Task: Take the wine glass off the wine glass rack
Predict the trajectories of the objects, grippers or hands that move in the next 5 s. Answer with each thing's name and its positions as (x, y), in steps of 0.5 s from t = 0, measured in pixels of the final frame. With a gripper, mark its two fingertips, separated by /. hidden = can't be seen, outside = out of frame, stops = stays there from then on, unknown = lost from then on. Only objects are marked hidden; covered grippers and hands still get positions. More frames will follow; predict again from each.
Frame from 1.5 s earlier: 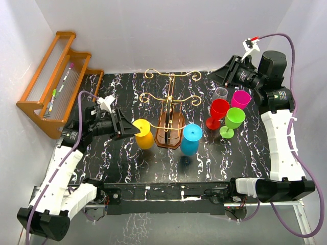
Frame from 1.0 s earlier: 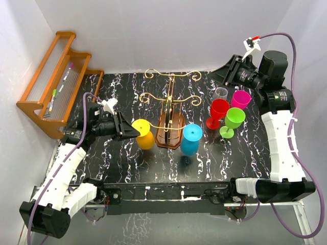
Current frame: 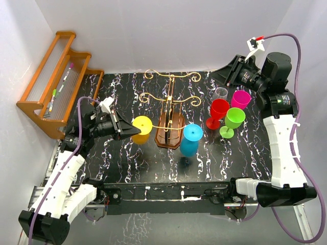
yellow-orange wine glass: (142, 130) (142, 127) (142, 124) (144, 125) (147, 131) (151, 132) (156, 118) (162, 104) (166, 99) (185, 74) (213, 38)
robot's left gripper: (140, 131)/(140, 131) (139, 130)/(139, 130) (139, 123)/(139, 123) (142, 125)/(142, 125) (146, 139)/(146, 139) (138, 144)/(138, 144) (134, 129)/(134, 129) (137, 122)/(137, 122) (142, 119)/(133, 129) (145, 116)/(139, 130) (148, 111)/(145, 121)
robot's right gripper: (210, 74)/(212, 74) (210, 73)/(212, 73) (210, 73)/(212, 74) (210, 73)/(212, 73) (210, 73)/(212, 73) (208, 73)/(210, 73) (196, 84)/(194, 82) (183, 104)/(177, 97) (182, 106)/(181, 105) (179, 90)/(179, 89) (203, 46)/(204, 46)

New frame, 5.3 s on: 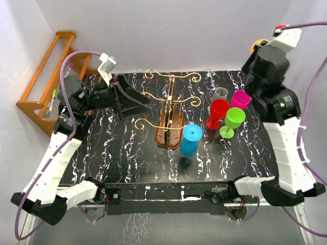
yellow-orange wine glass: (262, 51) (262, 101) (257, 125) (252, 124) stops
robot's left gripper: (150, 102)/(149, 110) (153, 89)/(158, 89) (152, 96)/(157, 95) (149, 103)/(153, 103) (155, 118)/(155, 119) (174, 149)/(177, 151) (178, 147)/(183, 145) (187, 150)/(192, 149) (189, 150)/(193, 149) (186, 141)/(190, 140) (185, 137)/(189, 135)
robot's right gripper: (255, 55)/(256, 55) (274, 98)/(275, 98) (253, 120)/(254, 120) (249, 110)/(252, 112) (256, 84)/(261, 86) (251, 83)/(255, 85) (256, 78)/(259, 80) (263, 74)/(266, 75) (267, 72)/(271, 73) (265, 71)/(268, 72) (263, 71)/(266, 72)

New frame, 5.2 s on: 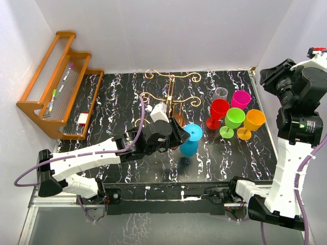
blue wine glass: (191, 140) (191, 140) (193, 139) (191, 138) (189, 134) (185, 135) (186, 134) (188, 131) (190, 131) (190, 137) (190, 143)
robot's left gripper: (185, 136)/(189, 135) (185, 135)/(189, 134) (186, 135)/(189, 134) (187, 135)/(189, 135) (189, 134)/(189, 134) (184, 132)/(184, 132) (189, 131)/(189, 131) (192, 129)/(192, 129) (189, 127)/(189, 127) (184, 130)/(184, 130) (186, 144)/(186, 144)
robot's right gripper: (263, 70)/(266, 72) (263, 70)/(266, 72) (263, 69)/(266, 70) (262, 69)/(265, 71) (262, 69)/(265, 71) (262, 69)/(265, 71) (262, 69)/(265, 70) (262, 68)/(265, 69) (261, 69)/(264, 70) (256, 69)/(259, 70) (248, 69)/(251, 70)

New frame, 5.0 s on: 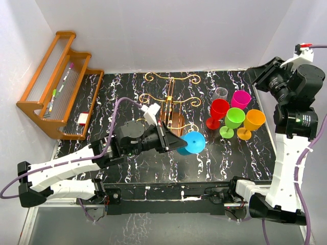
blue wine glass: (190, 143) (184, 148) (179, 152) (178, 150) (180, 146) (185, 144) (191, 140) (188, 128) (186, 89) (203, 30) (234, 64)
robot's left gripper: (186, 143)/(186, 143) (181, 159)/(181, 159) (149, 173)/(149, 173) (142, 172)/(142, 172) (147, 170)/(147, 170) (152, 167)/(152, 167) (154, 163)/(154, 163) (154, 142)/(151, 166) (146, 136)/(150, 156) (148, 136)/(154, 153) (151, 123)/(161, 136)
robot's right gripper: (249, 69)/(251, 70) (223, 62)/(225, 62) (203, 84)/(200, 80) (202, 106)/(196, 97) (205, 122)/(199, 110) (210, 134)/(202, 120) (209, 135)/(207, 131) (205, 129)/(204, 128) (195, 95)/(195, 94) (204, 28)/(204, 28) (230, 65)/(230, 65)

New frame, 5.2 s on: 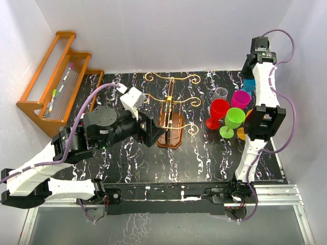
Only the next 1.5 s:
blue wine glass: (249, 87) (240, 91) stops
robot's left gripper: (152, 119)/(165, 129) (146, 113)/(161, 121) (138, 114)/(154, 120) (136, 112)/(152, 117)
robot's right gripper: (245, 78)/(245, 78) (233, 84)/(237, 85) (229, 75)/(235, 76) (215, 68)/(232, 68)

